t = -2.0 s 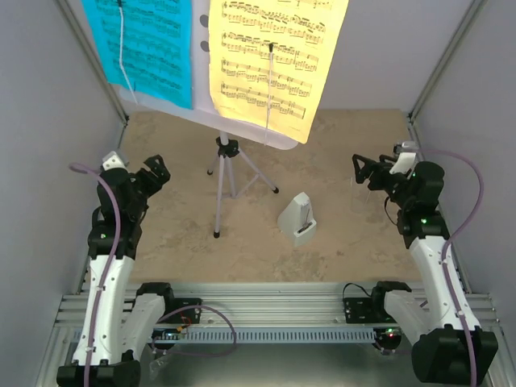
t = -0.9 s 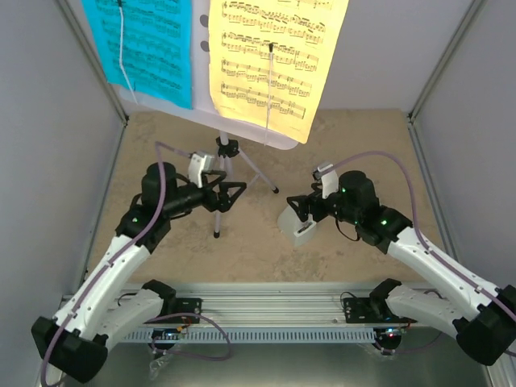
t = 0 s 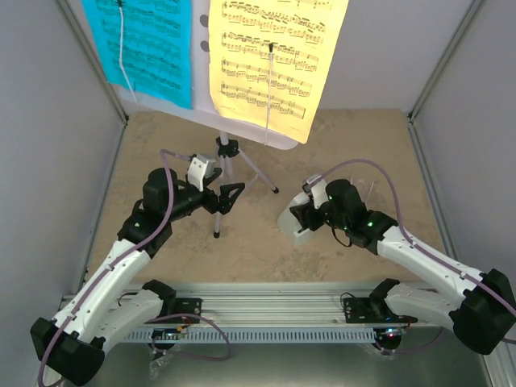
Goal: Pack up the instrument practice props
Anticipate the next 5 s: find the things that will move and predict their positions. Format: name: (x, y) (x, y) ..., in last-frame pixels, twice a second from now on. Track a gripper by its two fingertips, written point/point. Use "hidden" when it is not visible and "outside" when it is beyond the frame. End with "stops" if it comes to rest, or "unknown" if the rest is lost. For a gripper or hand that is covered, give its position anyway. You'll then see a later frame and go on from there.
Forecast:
white metronome: (297, 219) (301, 220) (301, 221) (302, 221) (302, 222) (289, 224) (276, 226) stops
robot's left gripper: (221, 170)/(244, 185) (220, 171)/(243, 186) (221, 172)/(243, 187) (246, 186)/(264, 202) (282, 190)/(299, 208) (275, 190)/(294, 208) (273, 188)/(293, 207) (271, 187)/(292, 205) (271, 187)/(292, 206) (267, 183)/(288, 201) (266, 182)/(287, 199)
robot's right gripper: (291, 210)/(307, 199) (294, 208)/(311, 201) (287, 201)/(316, 194) (325, 167)/(356, 164) (326, 199)/(350, 202) (312, 224)/(334, 226) (289, 233)/(309, 227) (299, 232)/(317, 212) (293, 237)/(307, 209) (280, 230)/(293, 200) (276, 228)/(289, 199)

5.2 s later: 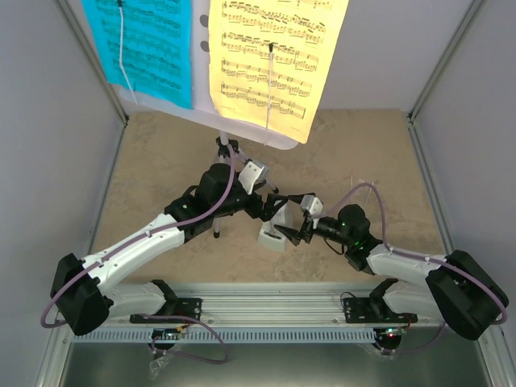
robot's left gripper: (265, 182)/(287, 199) (265, 183)/(287, 200) (265, 183)/(287, 200) (271, 191)/(286, 203) (274, 193)/(285, 203) stops
robot's right gripper: (275, 226)/(288, 198) (274, 220)/(289, 193) (274, 216)/(291, 190) (280, 217)/(296, 194) (282, 216)/(298, 195) (283, 215)/(298, 195) (282, 215)/(297, 196) (280, 215)/(296, 195) stops

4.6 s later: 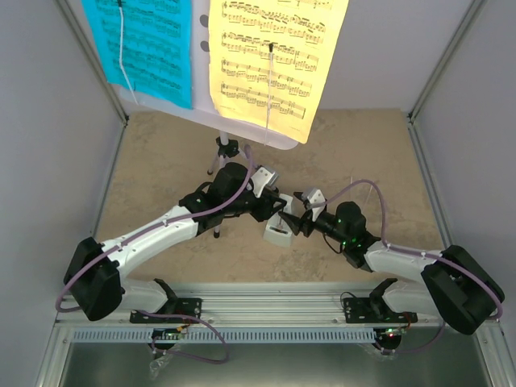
robot's left gripper: (278, 197)/(286, 203) (274, 195)/(289, 207) (273, 195)/(290, 209) (276, 200)/(293, 213) (277, 202)/(293, 215) (275, 203)/(292, 217) (272, 199)/(290, 214) stops
robot's right gripper: (280, 212)/(295, 194) (282, 218)/(300, 193) (297, 217)/(320, 204) (303, 220)/(326, 218) (299, 214)/(322, 212) (294, 204)/(319, 201) (336, 185)/(362, 190) (356, 192)/(380, 203) (360, 204)/(372, 210) (360, 204)/(369, 208) (359, 205)/(367, 208)

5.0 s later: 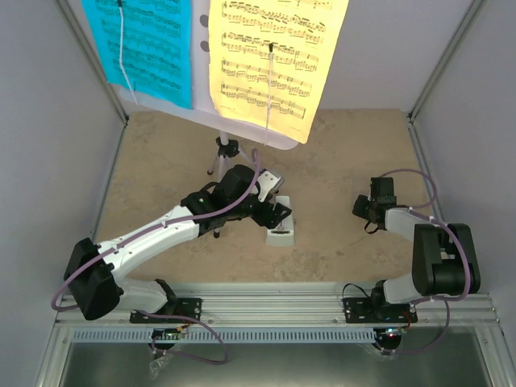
clear plastic metronome cover: (361, 196) (358, 194) (334, 194) (310, 194) (286, 210) (283, 249) (284, 264) (283, 264) (284, 264) (287, 251) (287, 215)
robot's left gripper: (272, 197)/(290, 212) (272, 197)/(290, 212) (269, 193)/(289, 209) (254, 177)/(276, 195) (224, 168)/(251, 187) (259, 226)/(266, 243) (263, 249)/(267, 260) (262, 255)/(264, 263) (263, 257)/(263, 260) (263, 258)/(264, 259) (266, 226)/(267, 227)
robot's right gripper: (359, 205)/(367, 209) (362, 204)/(364, 205) (373, 200)/(374, 200) (337, 186)/(337, 185) (301, 218)/(302, 218) (291, 255)/(291, 254) (292, 265)/(292, 265) (292, 266)/(292, 265) (292, 266)/(292, 265) (291, 262)/(292, 259) (309, 210)/(321, 194)

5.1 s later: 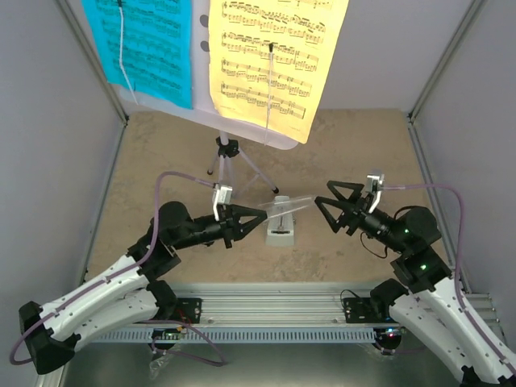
clear plastic metronome cover: (286, 207) (281, 189) (279, 186) (278, 184) (282, 186) (310, 206) (328, 219) (331, 222) (321, 222) stops
robot's left gripper: (266, 215)/(266, 215) (258, 198)/(258, 198) (256, 196)/(256, 196) (255, 195)/(255, 195) (259, 194)/(259, 200) (256, 214)/(265, 220) (261, 236)/(274, 238) (286, 242)/(299, 247) (285, 208)/(301, 215) (281, 188)/(296, 192) (286, 190)/(294, 195)
robot's right gripper: (317, 198)/(328, 183) (286, 196)/(292, 187) (284, 180)/(288, 174) (276, 180)/(280, 173) (281, 181)/(287, 175) (310, 199)/(324, 192) (325, 216)/(341, 211) (326, 217)/(343, 213) (316, 219)/(333, 212) stops

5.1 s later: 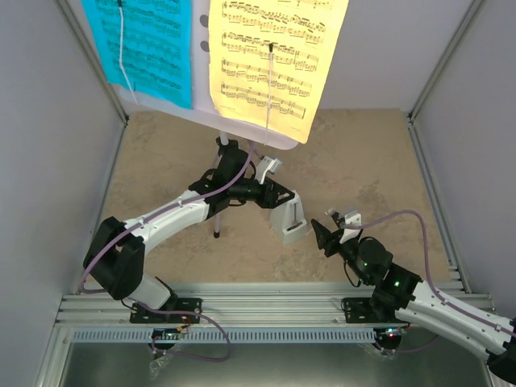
clear plastic metronome cover: (318, 223) (313, 225) (307, 225) (301, 224) (299, 221) (300, 220) (299, 220) stops
robot's right gripper: (313, 220)/(330, 212) (310, 223)/(327, 214) (297, 224)/(312, 212) (293, 223)/(309, 211) (294, 220)/(310, 209) (294, 219)/(311, 210) (293, 219)/(309, 210) (293, 218)/(309, 209) (290, 216)/(306, 207) stops

